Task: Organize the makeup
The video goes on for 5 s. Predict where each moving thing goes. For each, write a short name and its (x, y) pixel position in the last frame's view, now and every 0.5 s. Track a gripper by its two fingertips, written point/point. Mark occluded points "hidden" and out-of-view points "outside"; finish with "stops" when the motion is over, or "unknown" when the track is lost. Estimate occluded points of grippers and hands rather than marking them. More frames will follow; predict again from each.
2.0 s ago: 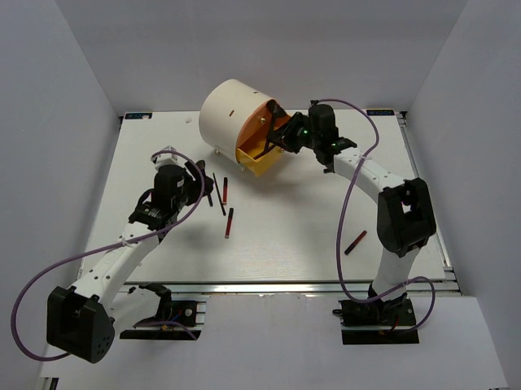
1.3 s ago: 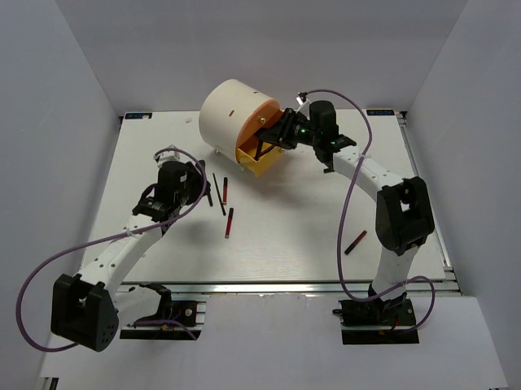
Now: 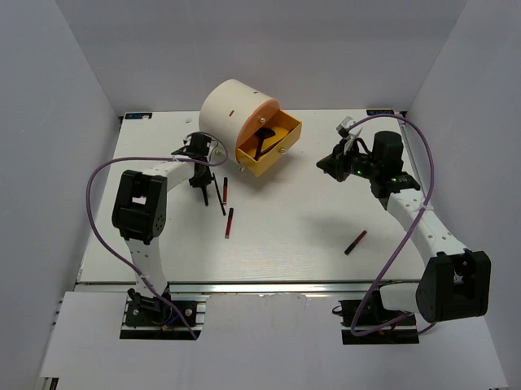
medium black makeup brush: (203, 181) (210, 158) (233, 146) (261, 140) hidden (259, 139) stops
robot's left gripper: (201, 185)/(203, 185) (197, 185)/(199, 185) (257, 126)/(259, 127) (273, 129)/(275, 130) (265, 127)/(275, 132) (223, 147)/(227, 147) (206, 184)/(215, 180) (209, 185)/(217, 182) (213, 190)/(220, 188) (212, 191)/(217, 189) (211, 191)/(214, 191)
robot's right gripper: (317, 163)/(317, 163) (316, 166)/(322, 160) (317, 164)/(317, 164) (321, 162)/(321, 162) (321, 162)/(321, 162) (324, 163)/(324, 163) (325, 164)/(325, 164) stops

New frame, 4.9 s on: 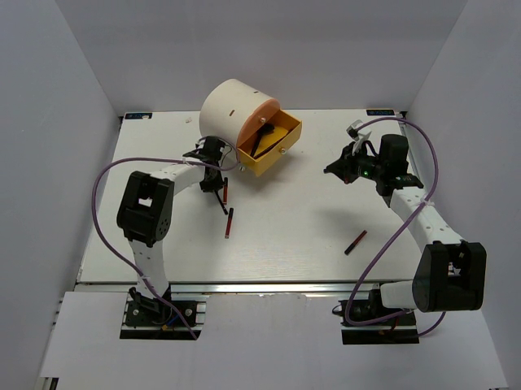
thin black makeup brush: (218, 195) (211, 197) (204, 203) (207, 186) (255, 134) (273, 136) (274, 143) (274, 144) (273, 144) (272, 144) hidden
yellow drawer: (269, 144) (269, 144) (269, 144) (269, 144) (269, 144) (269, 144) (269, 144) (269, 144) (268, 144) (266, 143) (255, 138)
robot's left gripper: (211, 191)/(215, 190) (208, 193)/(209, 193) (202, 196)/(202, 196) (204, 180)/(204, 180) (263, 122)/(263, 122) (281, 125)/(281, 125) (271, 126)/(280, 134) (268, 119)/(268, 119) (204, 155)/(218, 150) (203, 170)/(217, 164) (203, 176)/(217, 169)
robot's right gripper: (327, 167)/(327, 167) (328, 167)/(328, 167) (330, 166)/(330, 166) (330, 166)/(330, 166) (330, 167)/(330, 167) (329, 167)/(329, 167) (323, 165)/(323, 165) (309, 154)/(309, 154) (303, 145)/(303, 145) (284, 148)/(284, 148) (267, 134)/(267, 134)

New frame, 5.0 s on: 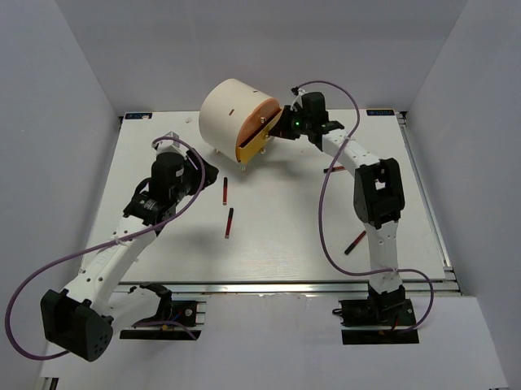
grey-green drawer: (256, 151) (256, 150) (256, 150) (256, 150) (256, 150) (258, 151) (265, 153) stops
robot's left gripper: (203, 176)/(217, 169) (203, 179)/(217, 173) (204, 184)/(218, 177) (206, 186)/(220, 179) (207, 188)/(222, 181) (209, 186)/(223, 179) (211, 188)/(225, 181) (213, 193)/(227, 188) (214, 194)/(229, 193) (211, 192)/(225, 192) (212, 192)/(225, 192)
robot's right gripper: (269, 134)/(269, 134) (262, 136)/(262, 136) (263, 153)/(269, 153) (260, 151)/(267, 152) (258, 149)/(264, 149) (261, 151)/(264, 151) (278, 163)/(281, 163) (276, 166)/(288, 165) (307, 166)/(316, 157) (329, 181)/(330, 179) (331, 182)/(333, 180)

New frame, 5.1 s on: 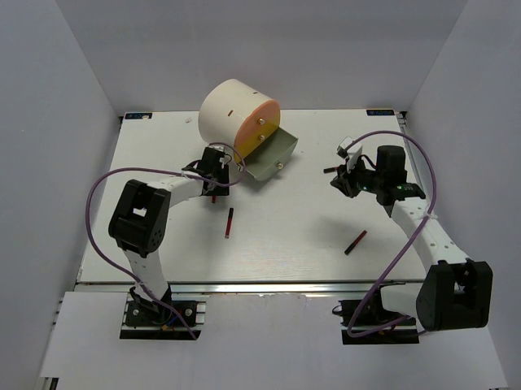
red lip gloss with black cap: (215, 189) (216, 189) hidden (261, 143) hidden (271, 152) (264, 155) (260, 158) (259, 160) (266, 155) (258, 161)
red lip gloss with black cap: (356, 242) (356, 242) (356, 242) (356, 242) (356, 242) (356, 242) (356, 242) (356, 242) (356, 242) (355, 241) (341, 222)
robot's left gripper: (212, 192)/(225, 192) (213, 194)/(214, 194) (213, 180)/(215, 180) (256, 149)/(257, 150) (266, 155)/(267, 155) (260, 154)/(268, 159) (248, 149)/(265, 153) (219, 180)/(240, 179) (212, 185)/(232, 181) (206, 188)/(226, 183) (203, 191)/(223, 185)
robot's right gripper: (331, 182)/(333, 180) (331, 182)/(334, 180) (325, 189)/(335, 177) (327, 189)/(327, 189) (330, 192)/(331, 190) (328, 199)/(332, 192) (339, 226)/(337, 207) (360, 244)/(352, 228) (359, 246)/(353, 232) (358, 244)/(356, 240) (347, 230)/(347, 227)

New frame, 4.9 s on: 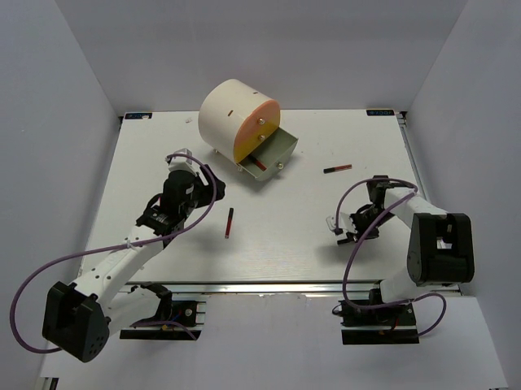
red lip gloss with black cap: (257, 162) (259, 160) (257, 162) (267, 153) (264, 156) (260, 158) (260, 158) (260, 158) (260, 158) (260, 158) hidden
red lip gloss with black cap: (352, 240) (314, 179) (281, 135) (274, 144) (268, 150) (263, 157) (263, 157) (263, 157) (263, 157) (263, 157) hidden
robot's left gripper: (203, 189)/(223, 184) (203, 194)/(223, 187) (203, 198)/(222, 191) (202, 202)/(221, 194) (204, 204)/(223, 196) (211, 211)/(227, 205) (223, 216)/(236, 214) (225, 219)/(230, 219) (228, 212)/(230, 212) (261, 147)/(263, 148) (266, 148)/(273, 153)
robot's right gripper: (354, 240)/(353, 238) (318, 181)/(319, 179) (280, 137)/(282, 138) (272, 145)/(275, 146) (268, 145)/(275, 148) (278, 147)/(295, 140) (309, 175)/(316, 167) (311, 175)/(318, 168) (312, 176)/(323, 166) (316, 182)/(327, 171) (324, 186)/(338, 173)

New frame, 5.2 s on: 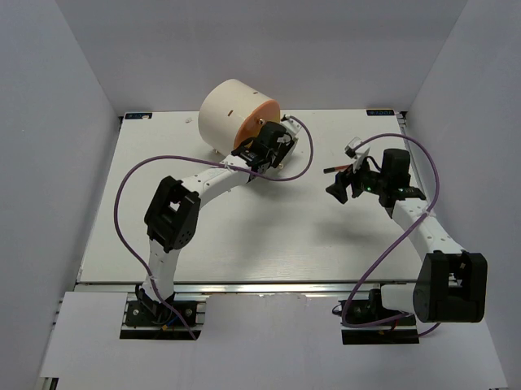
red lip gloss with black cap: (338, 168) (338, 168) (338, 168) (338, 168) (337, 174) (335, 182) (300, 153) (283, 140) (270, 152) hidden (262, 154)
robot's left gripper: (264, 144)/(275, 153) (270, 146)/(275, 147) (234, 189)/(249, 188) (230, 188)/(244, 185) (230, 190)/(243, 186) (227, 195)/(241, 191) (222, 200)/(235, 195) (215, 203)/(227, 197) (212, 203)/(225, 196) (215, 187)/(227, 182) (227, 133)/(227, 133)
robot's right gripper: (326, 188)/(341, 174) (335, 177)/(337, 162) (339, 174)/(337, 162) (340, 177)/(338, 166) (341, 184)/(340, 181) (336, 185)/(336, 183) (296, 155)/(296, 153) (282, 140)/(282, 137) (273, 148)/(272, 145) (275, 153)/(275, 145) (307, 123)/(307, 123)

